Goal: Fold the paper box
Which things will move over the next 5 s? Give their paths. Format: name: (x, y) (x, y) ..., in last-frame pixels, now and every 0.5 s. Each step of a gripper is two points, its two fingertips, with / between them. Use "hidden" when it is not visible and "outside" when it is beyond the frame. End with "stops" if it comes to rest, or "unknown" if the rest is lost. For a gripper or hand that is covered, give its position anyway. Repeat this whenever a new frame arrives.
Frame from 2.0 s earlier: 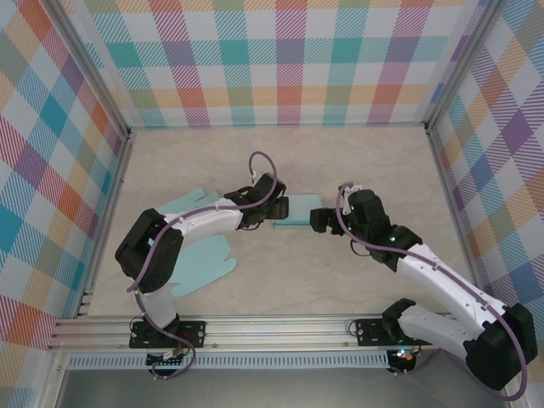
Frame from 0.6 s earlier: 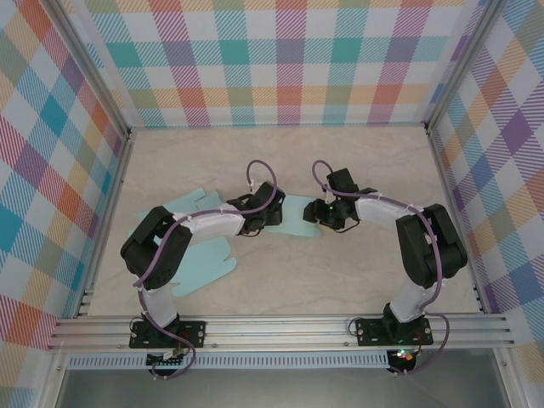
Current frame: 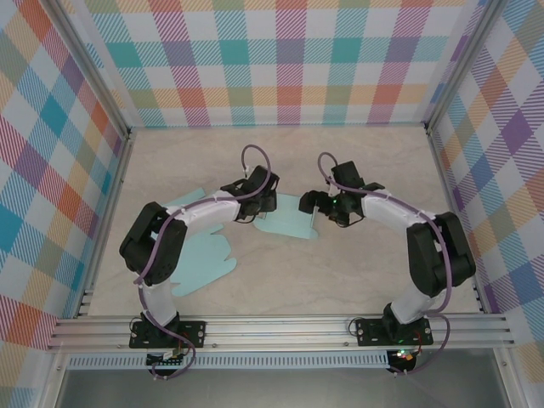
folded light blue paper box: (288, 216) (289, 215) (288, 212) (286, 209) (286, 207) (296, 204) (304, 205) (304, 211) (306, 213) (305, 215) (303, 218)
robot's left gripper: (253, 199)/(269, 199) (257, 202)/(272, 202) (264, 201)/(271, 200) (264, 199)/(269, 198) (258, 201)/(269, 199) (239, 182)/(262, 183) (264, 203)/(280, 232) (269, 201)/(280, 231) (278, 208)/(284, 224) (278, 214)/(282, 226) (272, 226)/(274, 238)
robot's right gripper: (303, 209)/(328, 217) (308, 210)/(329, 223) (306, 209)/(320, 223) (300, 206)/(308, 215) (301, 205)/(305, 211) (311, 201)/(314, 209) (321, 200)/(323, 210) (320, 206)/(322, 217) (320, 207)/(322, 218) (319, 206)/(324, 225) (330, 201)/(340, 221)

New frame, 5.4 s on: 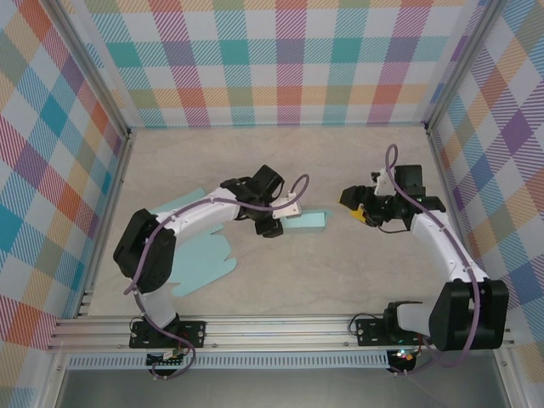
robot's left gripper: (275, 216)/(278, 230) (272, 216)/(276, 234) (265, 199)/(274, 219) (260, 200)/(275, 211) (264, 205)/(274, 213) (266, 205)/(272, 210) (263, 208)/(270, 214) (267, 206)/(272, 209) (273, 207)/(273, 207) stops
robot's right gripper: (338, 201)/(350, 211) (330, 205)/(345, 210) (329, 197)/(345, 198) (327, 203)/(343, 200) (324, 202)/(338, 198) (322, 203)/(331, 200) (323, 204)/(331, 202) (324, 205)/(330, 203) stops

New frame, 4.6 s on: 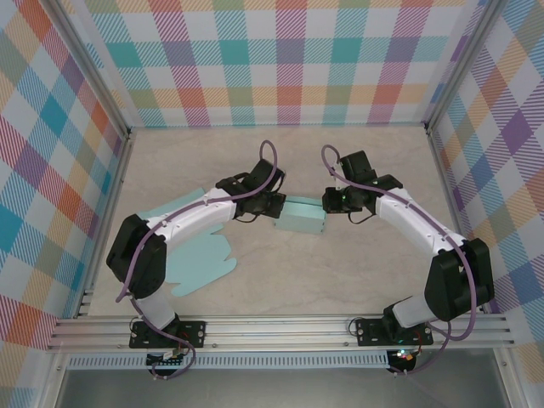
folded light blue paper box: (300, 215) (300, 215) (300, 215) (302, 216) (304, 217) (303, 218) (302, 217) (297, 220) (297, 226) (302, 225) (303, 224)
robot's left gripper: (276, 205)/(276, 205) (276, 205)/(276, 205) (276, 205)/(276, 205) (279, 208)/(279, 208) (280, 208)/(280, 208) (279, 207)/(280, 207) (279, 206)/(279, 206) (271, 208)/(284, 211) (262, 200)/(286, 202) (267, 206)/(286, 205) (270, 213)/(286, 211)

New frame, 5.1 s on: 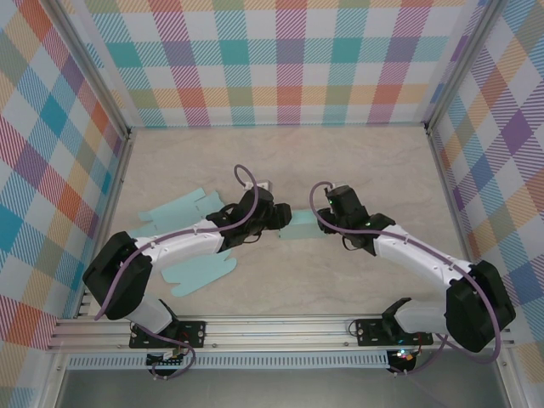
folded light blue paper box: (303, 224) (307, 223) (307, 223) (306, 221) (305, 218) stops
robot's left gripper: (270, 213)/(286, 211) (273, 213)/(289, 212) (274, 214)/(289, 212) (278, 217)/(288, 215) (282, 213)/(286, 212) (284, 209)/(288, 209) (285, 209)/(288, 208) (284, 208)/(287, 208) (282, 208)/(285, 207) (282, 208)/(285, 207) (282, 213)/(283, 212)
robot's right gripper: (322, 215)/(333, 213) (320, 201)/(342, 202) (325, 208)/(337, 211) (326, 211)/(336, 214) (330, 210)/(333, 211) (323, 211)/(349, 219) (312, 207)/(337, 215) (311, 208)/(332, 212) (328, 204)/(333, 206) (332, 204)/(333, 205) (331, 212)/(334, 213)

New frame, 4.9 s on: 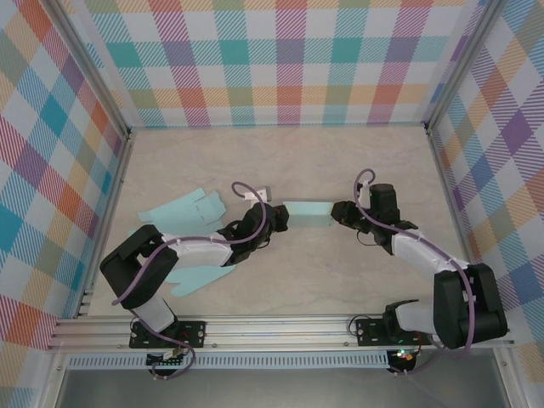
folded light blue paper box: (308, 214) (308, 216) (308, 218) (315, 213) (348, 196) stops
flat light blue box blank: (188, 241) (188, 241) (188, 241) (188, 241) (188, 241) (188, 241) (188, 241) (188, 241) (188, 241) (201, 238) (233, 233)
robot's left gripper: (282, 211)/(283, 211) (268, 247)/(273, 247) (272, 234)/(286, 233) (293, 222)/(302, 220) (325, 205)/(335, 203) (297, 195)/(324, 191) (206, 214)/(234, 202) (166, 247)/(192, 230) (165, 248)/(193, 233) (168, 248)/(196, 232) (181, 239)/(209, 227)
robot's right gripper: (331, 210)/(334, 212) (331, 229)/(339, 232) (328, 225)/(345, 232) (332, 214)/(343, 218) (363, 196)/(375, 202) (359, 187)/(385, 198) (300, 195)/(322, 197) (245, 199)/(260, 197) (220, 202)/(231, 200) (216, 208)/(217, 208) (255, 206)/(255, 205)

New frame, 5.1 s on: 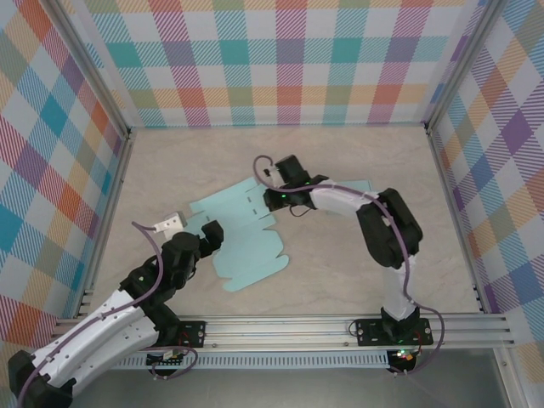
flat light blue box blank: (240, 232) (257, 223) (258, 221) (258, 218) (263, 215) (269, 220) (271, 231) (272, 234) (265, 222) stops
robot's left gripper: (186, 235)/(213, 224) (198, 212)/(216, 201) (202, 193)/(220, 186) (206, 196)/(220, 191) (224, 187)/(224, 187) (235, 186)/(235, 186) (240, 198)/(241, 198) (241, 199)/(241, 200) (233, 179)/(241, 195) (247, 169)/(251, 185) (250, 178)/(251, 182)
robot's right gripper: (266, 201)/(266, 201) (287, 194)/(287, 194) (289, 192)/(290, 191) (288, 191)/(288, 190) (293, 187)/(293, 187) (297, 185)/(316, 173) (291, 189)/(305, 168) (293, 202)/(301, 189) (298, 196)/(299, 195) (293, 199)/(293, 198) (293, 200)/(293, 199)

